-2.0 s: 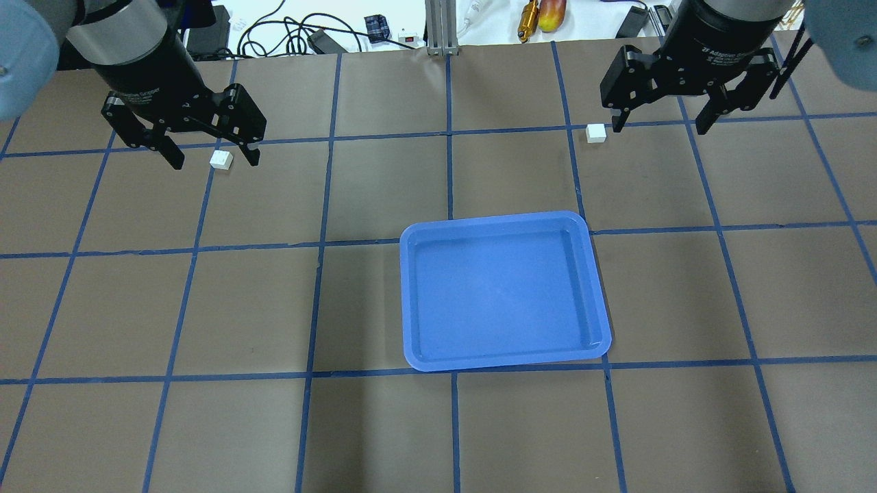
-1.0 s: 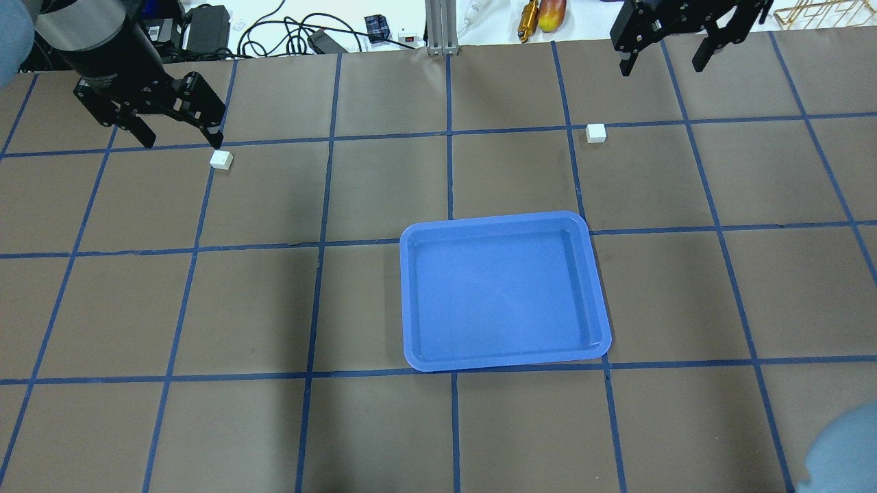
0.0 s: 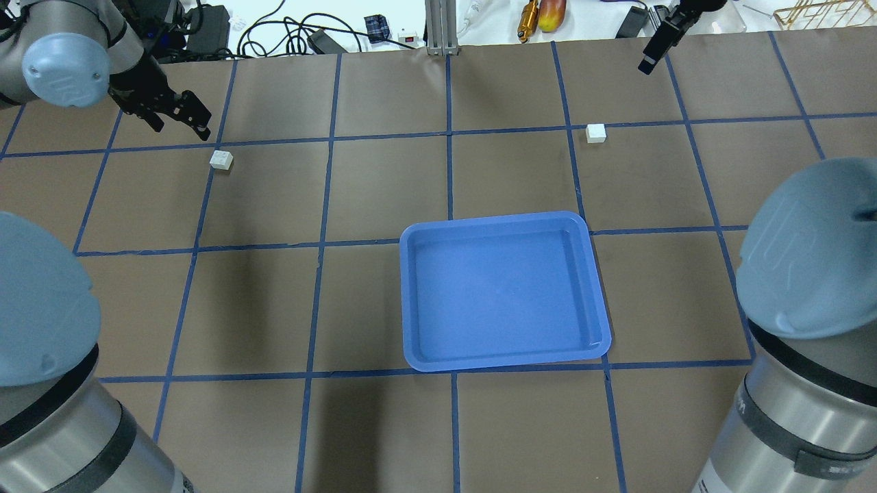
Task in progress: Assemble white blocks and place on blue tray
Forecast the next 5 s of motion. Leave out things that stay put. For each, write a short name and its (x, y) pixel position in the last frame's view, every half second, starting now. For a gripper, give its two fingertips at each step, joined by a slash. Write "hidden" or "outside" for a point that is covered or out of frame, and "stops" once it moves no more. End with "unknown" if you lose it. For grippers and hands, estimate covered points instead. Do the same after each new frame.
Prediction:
white block: (221, 160) (221, 160) (221, 160) (219, 160) (214, 152) (250, 141) (320, 161) (394, 189) (458, 238) (479, 267) (487, 280)
robot's left gripper: (162, 129)/(205, 137) (187, 145)/(224, 155) (197, 151)/(233, 160) (205, 157)/(231, 164) (210, 154)/(224, 157) (242, 143)/(259, 144) (317, 156)/(336, 155) (384, 194)/(404, 192) (447, 243)/(466, 239) (471, 276)/(490, 272) (479, 287)/(498, 283)
robot's right gripper: (643, 71)/(668, 45) (658, 95)/(662, 64) (633, 131)/(627, 96) (610, 142)/(605, 108) (598, 142)/(593, 108) (596, 149)/(591, 115) (594, 150)/(589, 120) (593, 149)/(589, 122) (595, 147)/(591, 124) (596, 139)/(594, 125) (604, 134)/(601, 119)

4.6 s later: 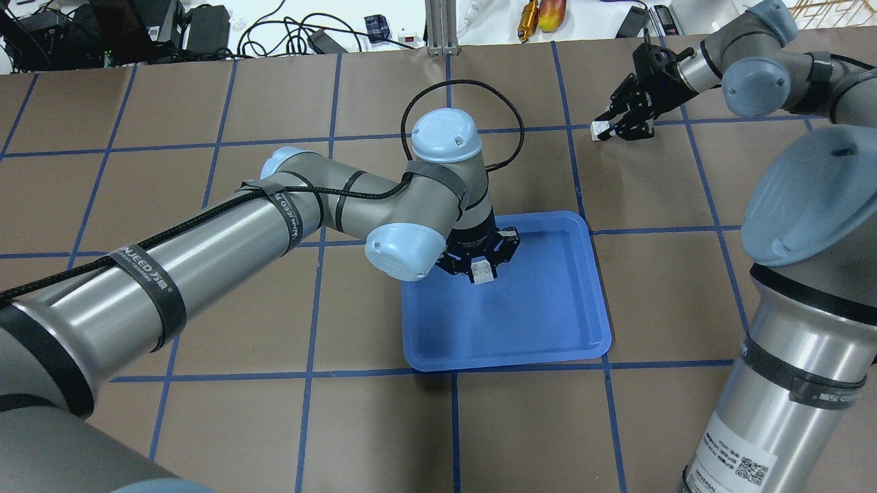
white block: (482, 271) (488, 282) (491, 287) (494, 292) stops
white block: (600, 130) (606, 130) (601, 168) (591, 218) (580, 263) (555, 277) (539, 285) (529, 287) (519, 290) stops
robot's left gripper: (473, 278)/(492, 274) (479, 289)/(498, 284) (481, 294)/(499, 290) (482, 300)/(505, 295) (475, 296)/(515, 289) (426, 260)/(477, 252) (323, 203)/(378, 203) (249, 173)/(306, 175) (231, 168)/(290, 169) (219, 163)/(280, 163) (207, 162)/(268, 160)
robot's right gripper: (597, 138)/(595, 124) (604, 136)/(601, 121) (598, 176)/(595, 160) (589, 229)/(586, 211) (576, 273)/(573, 255) (554, 296)/(552, 277) (527, 294)/(526, 276) (515, 296)/(515, 278) (512, 299)/(512, 281) stops

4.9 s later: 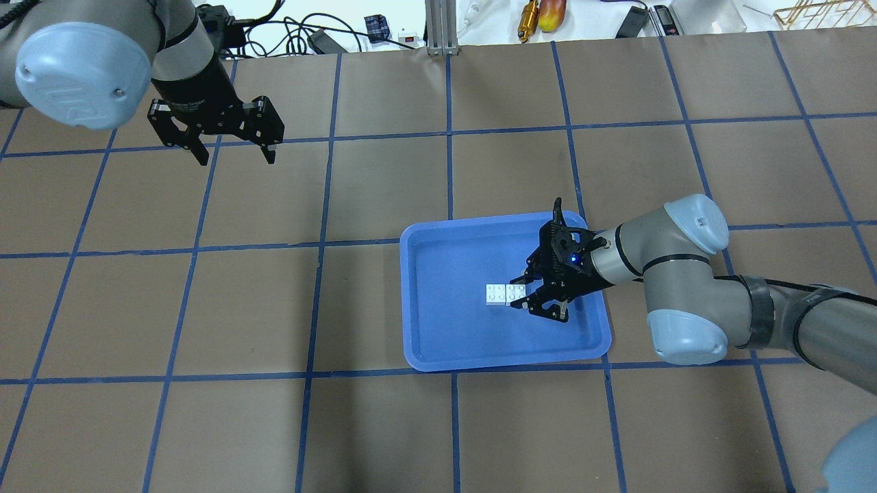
robot's left gripper: (209, 161)/(270, 160) (206, 162)/(267, 160) (209, 161)/(270, 158) (204, 158)/(266, 153) (202, 158)/(264, 153) (203, 158)/(265, 153) (204, 157)/(267, 152) (198, 165)/(264, 161) (187, 171)/(255, 167) stops
robot's right gripper: (512, 304)/(511, 286) (512, 304)/(511, 286) (512, 304)/(511, 286) (511, 305)/(510, 287) (510, 304)/(509, 286) (513, 312)/(515, 273) (532, 281)/(540, 236) (580, 220)/(600, 173) (629, 158)/(671, 116) (626, 138)/(694, 113) (623, 126)/(702, 122)

